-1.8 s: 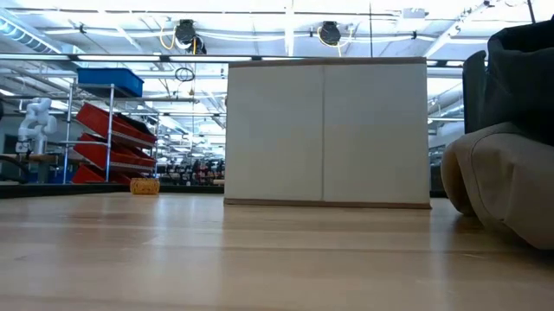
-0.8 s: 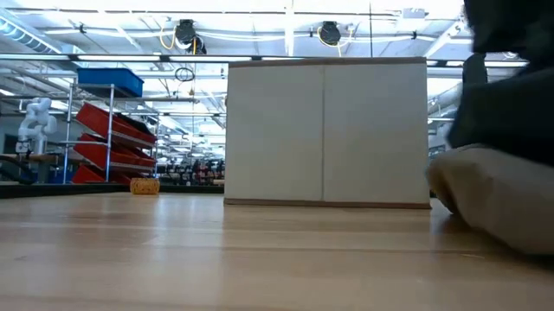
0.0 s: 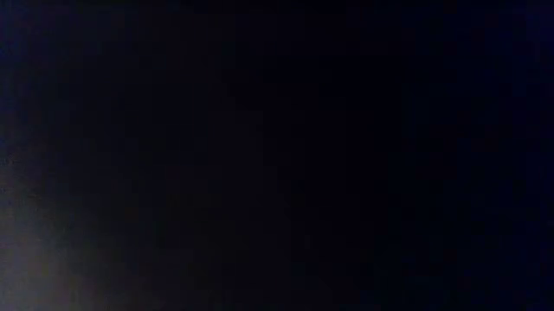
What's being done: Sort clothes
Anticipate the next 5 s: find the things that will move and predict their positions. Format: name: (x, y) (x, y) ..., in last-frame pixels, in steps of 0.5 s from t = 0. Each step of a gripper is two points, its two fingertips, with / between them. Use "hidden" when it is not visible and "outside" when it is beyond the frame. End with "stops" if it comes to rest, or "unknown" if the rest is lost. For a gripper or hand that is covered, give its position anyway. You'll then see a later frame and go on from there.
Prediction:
tan and dark gray jacket: (277, 155) (277, 155) (277, 155) (277, 155) (277, 155) (271, 151) (258, 140) (244, 130) stops

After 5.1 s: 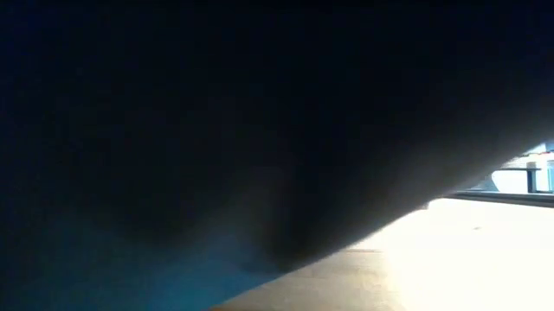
tan and dark gray jacket: (244, 130) (232, 119) (267, 105) (283, 103) (286, 109) (289, 115) (280, 144) (277, 153) stops

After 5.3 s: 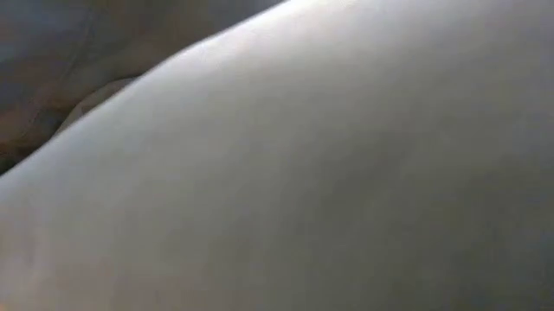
tan and dark gray jacket: (277, 154) (277, 154) (277, 154) (277, 154) (282, 147) (286, 143) (280, 152) stops

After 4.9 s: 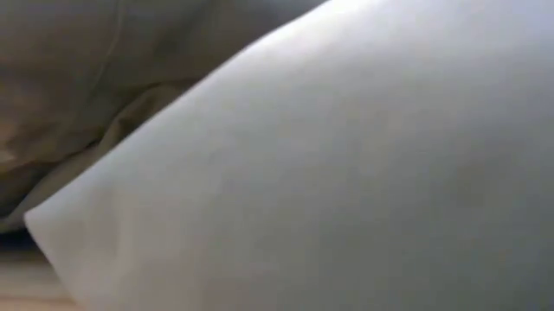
tan and dark gray jacket: (280, 152) (273, 138) (234, 65) (147, 22) hidden hidden hidden hidden hidden hidden (273, 17)

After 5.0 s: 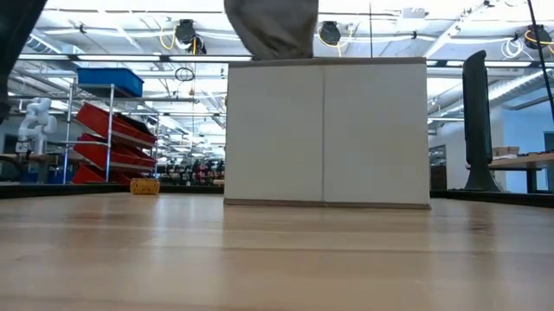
tan and dark gray jacket: (273, 17) (316, 29) (362, 38) (337, 47) (314, 50) (310, 52) (310, 52) (310, 52) (311, 51) (320, 49) (338, 48)
left gripper: outside outside outside (311, 40)/(316, 37) (272, 53)/(278, 49) (256, 58)/(264, 54) (225, 47)/(234, 44) (197, 75)/(201, 71) (225, 88)/(231, 83) (257, 74)/(261, 70) (297, 74)/(302, 69)

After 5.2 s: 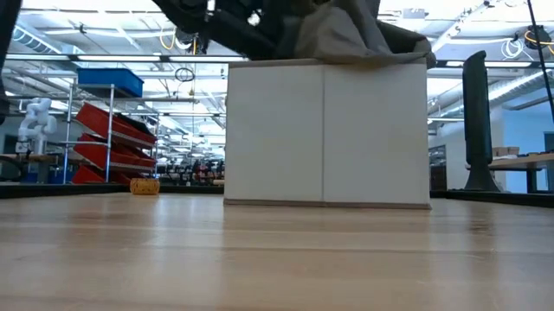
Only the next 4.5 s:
tan and dark gray jacket: (345, 48) (333, 46) (334, 44) (331, 42) (321, 39) (310, 36) (311, 42) (312, 49) (316, 61) (318, 68)
left gripper: (313, 73)/(318, 69) (302, 91)/(307, 87) (299, 85)/(305, 81) outside outside outside (238, 16)/(244, 9) (271, 49)/(276, 42) (269, 72)/(276, 67) outside
right gripper: outside outside outside outside outside outside outside (319, 26)/(325, 28) (325, 69)/(332, 70) (334, 93)/(342, 95)

